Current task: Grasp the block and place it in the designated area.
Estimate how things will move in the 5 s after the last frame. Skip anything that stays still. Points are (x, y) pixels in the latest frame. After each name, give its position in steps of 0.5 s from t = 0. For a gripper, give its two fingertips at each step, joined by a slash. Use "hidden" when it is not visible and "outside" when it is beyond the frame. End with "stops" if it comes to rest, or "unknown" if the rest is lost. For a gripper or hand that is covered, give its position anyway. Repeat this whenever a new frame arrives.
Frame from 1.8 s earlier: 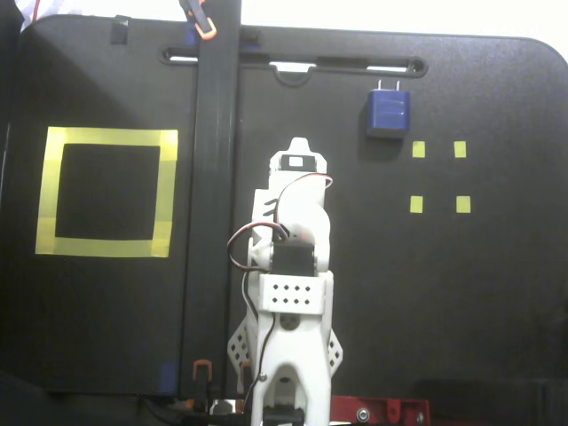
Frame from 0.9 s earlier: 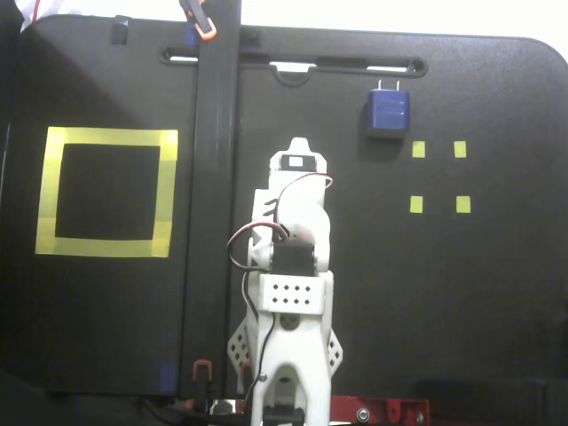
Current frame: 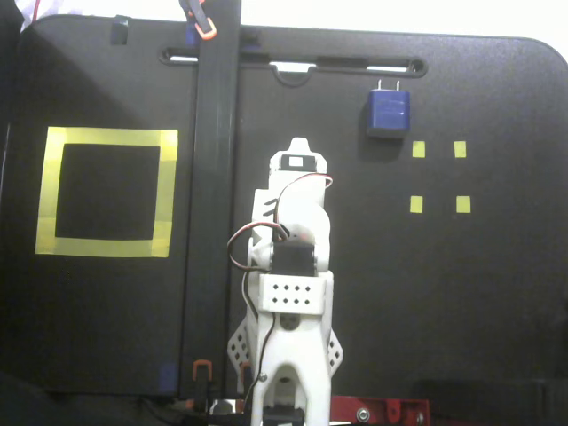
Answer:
gripper: (298, 142)/(298, 142) (300, 111)/(300, 111) (304, 65)/(304, 65) (329, 67)/(329, 67) (398, 92)/(398, 92) (408, 79)/(408, 79) (426, 43)/(426, 43) (422, 66)/(422, 66) (407, 83)/(407, 83) stops

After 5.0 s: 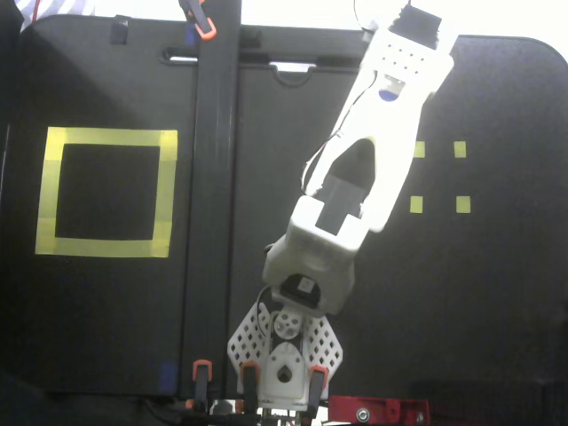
gripper: (408, 85)/(408, 85) (403, 81)/(403, 81) (408, 82)/(364, 82) (417, 85)/(351, 86) (423, 99)/(358, 96) (417, 109)/(355, 106) (411, 114)/(350, 112) (410, 114)/(351, 112) (413, 114)/(354, 112) (412, 118)/(373, 116) (412, 117)/(373, 116)

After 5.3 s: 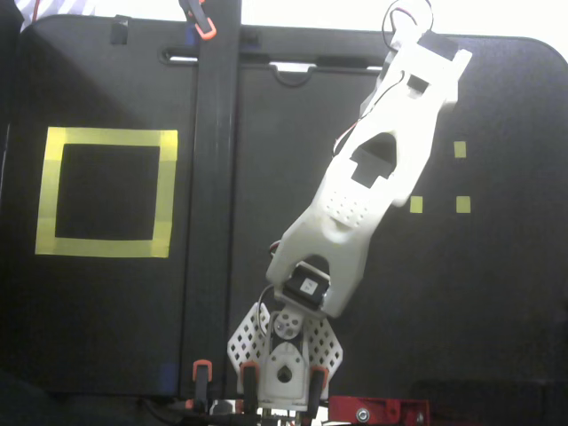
blue USB wall charger: hidden hidden (370, 117) (354, 128) hidden (194, 123) (131, 161) (115, 176) stops
gripper: (412, 117)/(373, 114) (413, 103)/(371, 99) (395, 114)/(351, 110) (372, 123)/(328, 120) (305, 103)/(262, 99) (215, 125)/(171, 122) (151, 168)/(106, 167) (141, 174)/(96, 172) (143, 182)/(103, 179) (148, 185)/(109, 182) (150, 186)/(92, 182)

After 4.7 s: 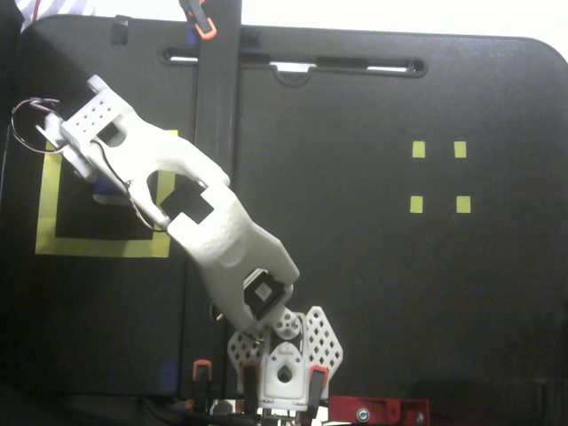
gripper: (148, 186)/(109, 183) (152, 189)/(86, 186) (148, 178)/(79, 174) (150, 168)/(72, 161) (152, 167)/(118, 164) (151, 164)/(151, 164) (144, 155)/(144, 155) (151, 153)/(151, 153) (211, 121)/(211, 121) (304, 109)/(304, 109) (304, 107)/(304, 107)

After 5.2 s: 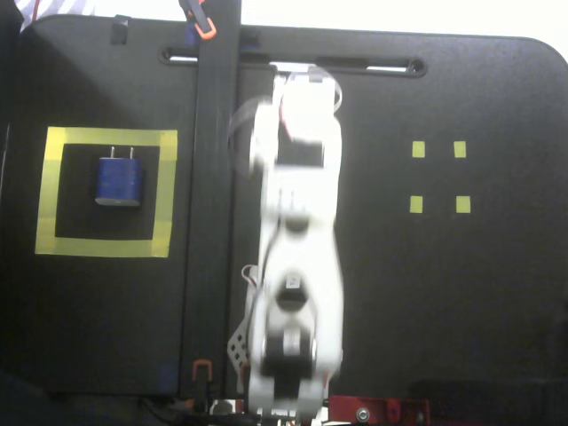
gripper: (305, 94)/(305, 94) (295, 109)/(295, 109) (297, 125)/(297, 125) (296, 142)/(296, 142) stops

